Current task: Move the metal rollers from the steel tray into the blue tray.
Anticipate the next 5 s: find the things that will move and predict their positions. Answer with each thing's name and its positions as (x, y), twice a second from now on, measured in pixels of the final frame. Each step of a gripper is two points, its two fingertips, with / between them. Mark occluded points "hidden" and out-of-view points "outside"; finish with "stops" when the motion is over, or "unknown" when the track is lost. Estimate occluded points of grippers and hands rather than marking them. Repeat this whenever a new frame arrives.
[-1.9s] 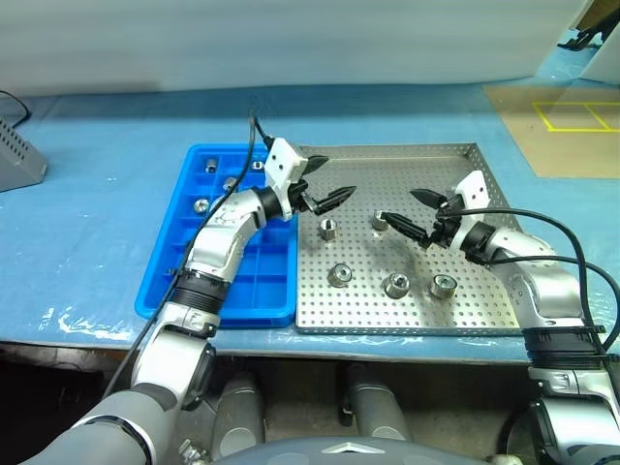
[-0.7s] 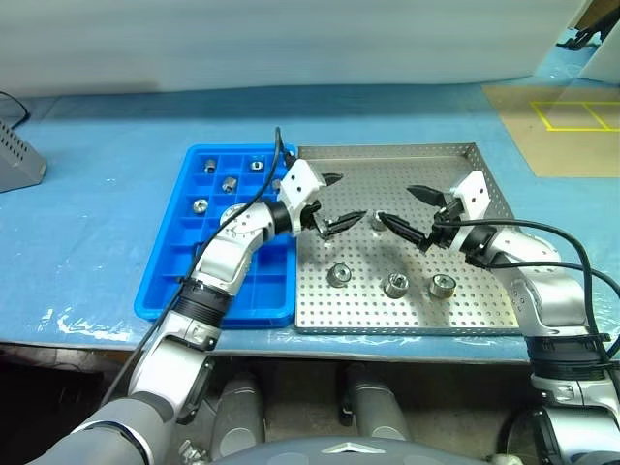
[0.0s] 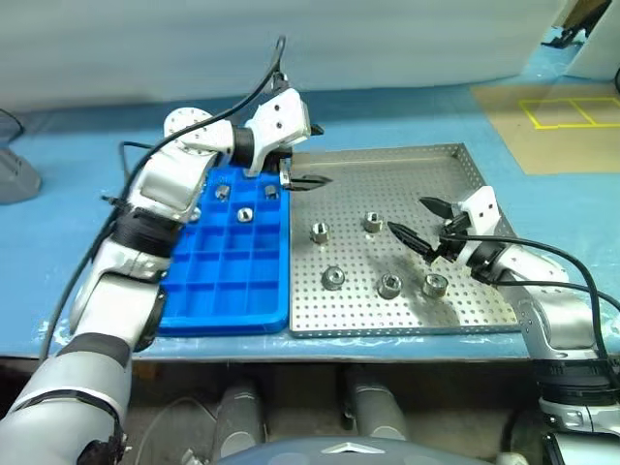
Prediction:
metal roller: (320, 232) (317, 232) (314, 232) (303, 236) (294, 237) (290, 236) (286, 240) (312, 207) (295, 164) (239, 192) (205, 232)
metal roller: (333, 278) (331, 280) (329, 278) (319, 278) (311, 278) (308, 278) (306, 278) (306, 278) (329, 279) (352, 281) (357, 283)
metal roller: (373, 222) (370, 222) (367, 221) (356, 219) (345, 218) (341, 217) (338, 217) (338, 217) (366, 221) hidden hidden
metal roller: (389, 286) (388, 287) (385, 285) (375, 282) (367, 280) (363, 279) (360, 278) (360, 277) (385, 286) (409, 296) (414, 298)
metal roller: (435, 286) (432, 286) (429, 284) (418, 278) (409, 275) (404, 273) (401, 272) (401, 271) (428, 284) (450, 301) (454, 304)
metal roller: hidden (448, 228) (444, 226) (431, 222) (419, 218) (415, 215) (411, 214) (411, 213) hidden hidden (489, 249)
left gripper: (325, 132)/(333, 180) (315, 180)/(319, 217) (323, 203)/(322, 239) (322, 229)/(317, 242) (322, 217)/(318, 234) (301, 219)/(294, 242) (291, 230)/(281, 255) (314, 196)/(313, 217) (291, 153)/(304, 169) (236, 183)/(254, 194) (197, 228)/(218, 231)
right gripper: (418, 199)/(387, 222) (424, 202)/(391, 224) (428, 204)/(393, 226) (442, 214)/(402, 233) (442, 214)/(402, 232) (436, 215)/(397, 232) (434, 224)/(395, 239) (428, 217)/(391, 234) (389, 191)/(360, 218) (348, 185)/(328, 217) (332, 189)/(315, 222)

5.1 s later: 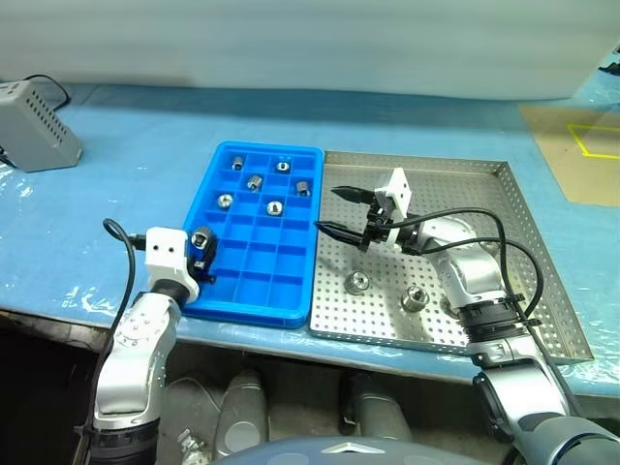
metal roller: (201, 237) (202, 253) hidden hidden hidden (146, 282) (146, 281) hidden hidden hidden hidden
metal roller: (357, 283) (352, 281) (340, 279) (328, 277) (317, 277) (314, 249) (316, 176) (232, 201) (228, 218) (239, 226) hidden
metal roller: hidden hidden (376, 223) (366, 221) (351, 218) (347, 218) (347, 218) hidden hidden hidden (391, 226)
metal roller: (415, 298) (409, 295) (396, 291) (384, 285) (371, 280) (367, 279) (368, 280) (416, 298) (418, 299) (415, 297) (405, 293)
metal roller: (454, 304) (449, 300) (439, 292) (426, 283) (413, 276) (408, 275) (410, 276) (457, 304) (458, 306) (459, 303) (451, 296)
metal roller: (489, 249) (488, 248) hidden hidden (426, 219) (419, 217) (419, 218) hidden (493, 249) hidden hidden
left gripper: (193, 233)/(214, 236) (216, 233)/(250, 241) (285, 217)/(299, 245) (336, 227)/(332, 265) (336, 267)/(323, 298) (332, 246)/(325, 268) (330, 160)/(343, 176) (223, 189)/(250, 189) (216, 206)/(244, 205) (229, 204)/(266, 211) (309, 159)/(343, 178)
right gripper: (330, 190)/(314, 223) (346, 193)/(326, 224) (379, 205)/(352, 231) (400, 220)/(369, 246) (421, 225)/(384, 248) (423, 218)/(386, 240) (404, 203)/(373, 229) (347, 193)/(327, 223) (340, 197)/(322, 227) (356, 192)/(336, 221) (396, 196)/(369, 222)

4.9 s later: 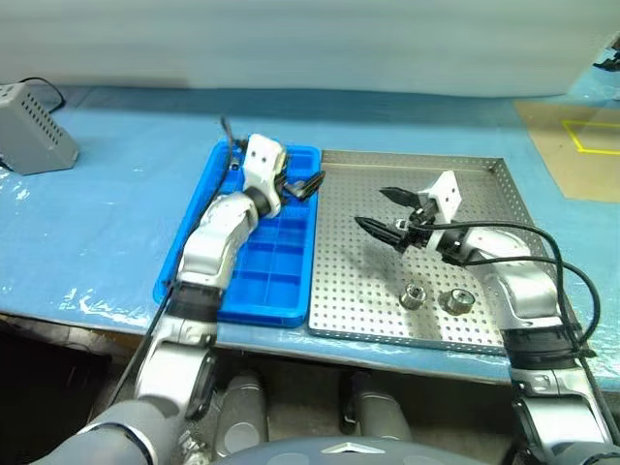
metal roller: hidden (165, 268) (144, 283) (141, 285) (153, 277) hidden hidden (209, 244) (207, 244) hidden hidden
metal roller: hidden (199, 244) (178, 254) (175, 256) (188, 249) (220, 235) (242, 226) (242, 227) (241, 226) (241, 225) hidden
metal roller: (401, 228) (366, 221) (347, 218) (342, 214) (328, 164) (276, 198) (232, 240) (215, 271) (228, 285) (223, 284) (204, 288)
metal roller: (413, 296) (384, 284) (367, 277) (364, 276) (375, 281) (402, 292) (420, 299) (419, 298) (418, 297) (411, 294) (394, 288)
metal roller: (459, 301) (429, 282) (408, 272) (406, 271) (418, 277) (443, 294) (461, 306) hidden hidden (454, 302) hidden
metal roller: hidden (443, 225) (420, 215) (417, 213) (430, 219) (470, 238) (495, 251) (494, 250) (493, 250) hidden (457, 234)
left gripper: (288, 155)/(325, 171) (355, 172)/(384, 195) (350, 200)/(376, 219) (348, 201)/(363, 213) (336, 145)/(353, 153) (283, 176)/(302, 185) (240, 216)/(259, 226) (220, 244)/(240, 253) (214, 240)/(246, 255) (252, 191)/(287, 218) (303, 187)/(331, 218)
right gripper: (379, 190)/(355, 218) (438, 209)/(402, 230) (458, 217)/(418, 237) (457, 207)/(419, 227) (415, 196)/(385, 220) (357, 197)/(340, 230) (318, 205)/(308, 242) (314, 214)/(304, 253) (320, 213)/(309, 251) (349, 220)/(333, 255) (380, 265)/(365, 298)

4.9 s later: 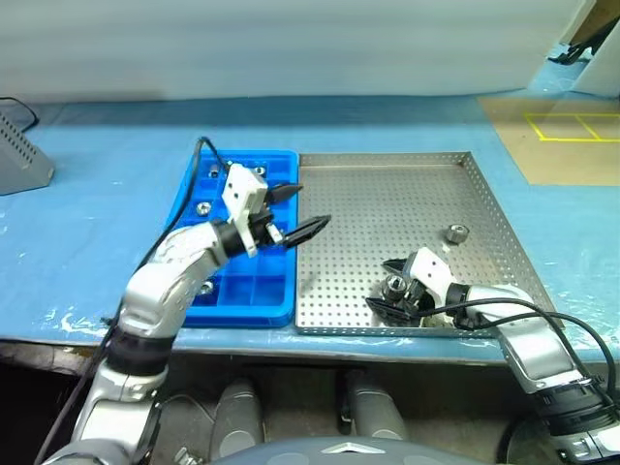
metal roller: hidden hidden hidden hidden hidden (210, 240) (210, 240) hidden hidden (163, 264) (164, 265)
metal roller: hidden hidden hidden (247, 226) (248, 224) (249, 222) (248, 221) (247, 221) hidden (204, 235) (206, 236)
metal roller: (204, 288) (204, 289) (205, 291) (221, 281) (225, 277) (226, 276) (225, 276) hidden (205, 284) hidden hidden
metal roller: (394, 288) (390, 292) (371, 244) (336, 228) (307, 223) (281, 217) (267, 216) hidden hidden (229, 270) (230, 271)
metal roller: hidden hidden (443, 297) hidden hidden hidden hidden hidden (442, 295) (429, 286) (427, 282)
metal roller: (457, 233) (453, 236) hidden (489, 256) (492, 257) (496, 259) (495, 258) (491, 255) hidden (437, 228) (440, 229)
left gripper: (303, 186)/(331, 217) (300, 194)/(326, 222) (278, 200)/(306, 227) (248, 216)/(280, 240) (237, 224)/(271, 248) (232, 230)/(268, 253) (233, 228)/(269, 253) (242, 219)/(275, 245) (263, 209)/(291, 237) (299, 204)/(321, 232) (311, 204)/(332, 232)
right gripper: (382, 264)/(365, 298) (373, 276)/(362, 298) (356, 229)/(346, 246) (319, 217)/(315, 233) (290, 213)/(286, 231) (263, 209)/(259, 227) (257, 208)/(252, 229) (275, 204)/(268, 231) (313, 198)/(301, 228) (389, 230)/(367, 249) (420, 262)/(406, 276)

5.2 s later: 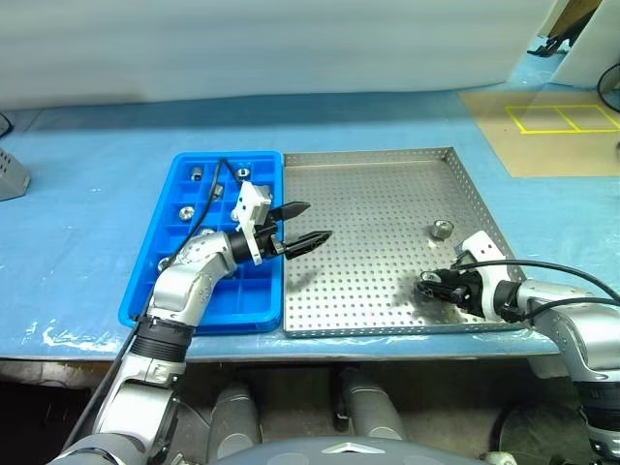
metal roller: (206, 236) (213, 233) (237, 227) (238, 226) (240, 224) hidden (203, 235) (203, 235) (205, 234) (205, 234) (234, 226)
metal roller: (231, 271) hidden hidden hidden hidden hidden (228, 270) (228, 270) hidden hidden (256, 259)
metal roller: (430, 283) (368, 201) (289, 203) (289, 215) (289, 227) (283, 233) hidden hidden hidden hidden (293, 232)
metal roller: (442, 230) hidden (479, 247) hidden hidden hidden (438, 227) (438, 227) (437, 228) (403, 208) (319, 217)
left gripper: (311, 204)/(333, 232) (290, 204)/(315, 232) (247, 216)/(280, 241) (252, 213)/(283, 240) (257, 211)/(286, 238) (277, 207)/(300, 238) (308, 207)/(329, 237) (310, 207)/(331, 239) (309, 209)/(330, 239) (301, 210)/(325, 239) (247, 223)/(279, 247)
right gripper: (423, 272)/(416, 285) (362, 192)/(352, 204) (283, 196)/(277, 213) (304, 189)/(294, 209) (325, 183)/(311, 206) (373, 183)/(353, 203) (428, 196)/(408, 214) (458, 220)/(428, 226) (434, 220)/(426, 231) (400, 201)/(389, 214) (315, 208)/(310, 229)

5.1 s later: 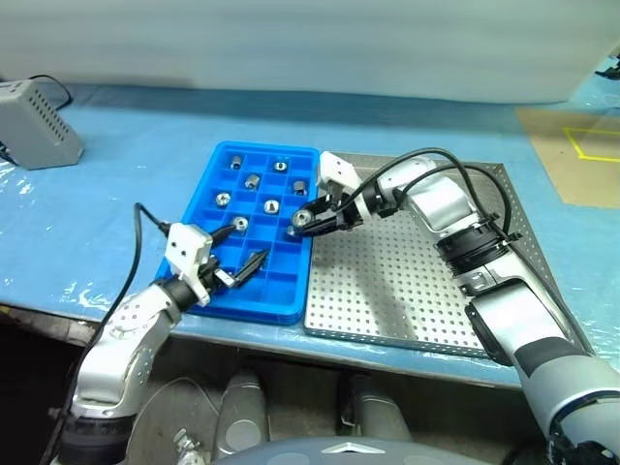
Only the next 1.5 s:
metal roller: (302, 219) (299, 275) (289, 284) (282, 288)
left gripper: (236, 226)/(269, 249) (210, 232)/(248, 252) (230, 221)/(263, 247) (244, 214)/(274, 244)
right gripper: (298, 209)/(294, 232) (293, 264)/(301, 291) (307, 251)/(317, 280) (321, 237)/(330, 269)

